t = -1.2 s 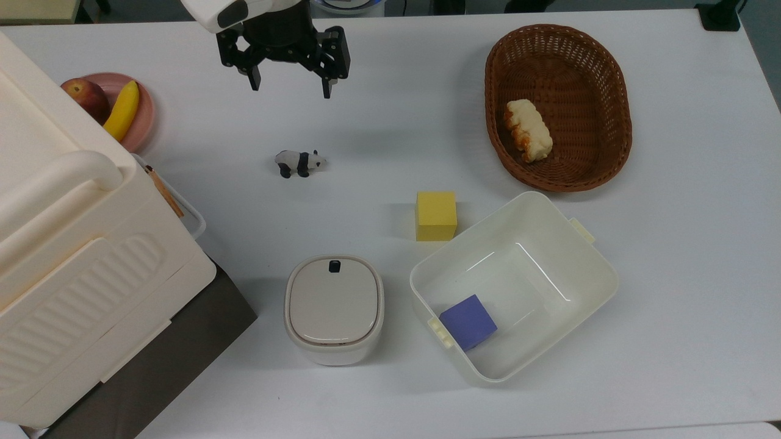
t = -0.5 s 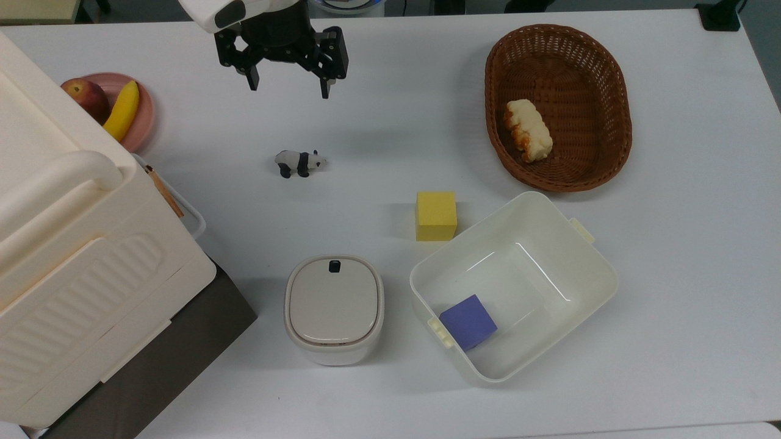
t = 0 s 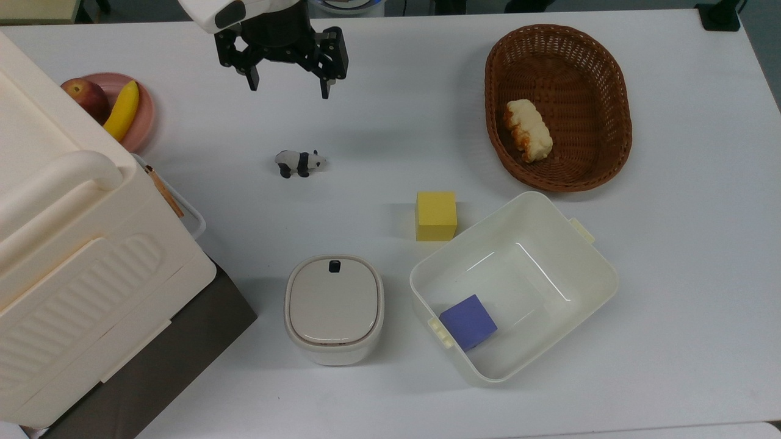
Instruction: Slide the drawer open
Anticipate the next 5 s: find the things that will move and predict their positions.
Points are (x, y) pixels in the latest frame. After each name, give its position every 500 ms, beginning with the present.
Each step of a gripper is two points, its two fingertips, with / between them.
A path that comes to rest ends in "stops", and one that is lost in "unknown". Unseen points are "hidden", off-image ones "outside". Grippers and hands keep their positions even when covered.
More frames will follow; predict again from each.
wooden drawer with white handle: (115, 237) (115, 237) (115, 237) (115, 237) (115, 237) (115, 237) (126, 227) (163, 196) (182, 184) (182, 188) (175, 195)
gripper: (257, 87)/(322, 94) (251, 91)/(316, 91) (214, 108)/(279, 98) (177, 167)/(233, 156) (173, 194)/(219, 182) (162, 207)/(196, 199) (177, 201)/(201, 195) (219, 165)/(241, 156) (242, 153)/(265, 141) (242, 155)/(286, 132) (225, 163)/(274, 139)

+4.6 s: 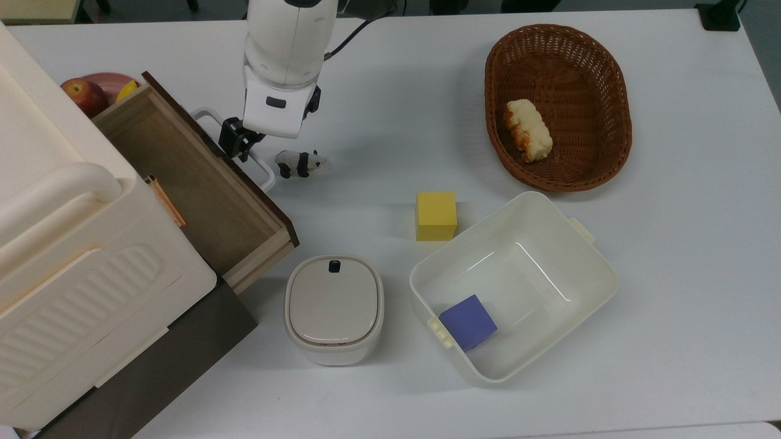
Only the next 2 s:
gripper: (242, 158)/(289, 132) (223, 162)/(273, 139) (233, 139)/(286, 117) (313, 76)/(373, 73) (302, 71)/(362, 87)

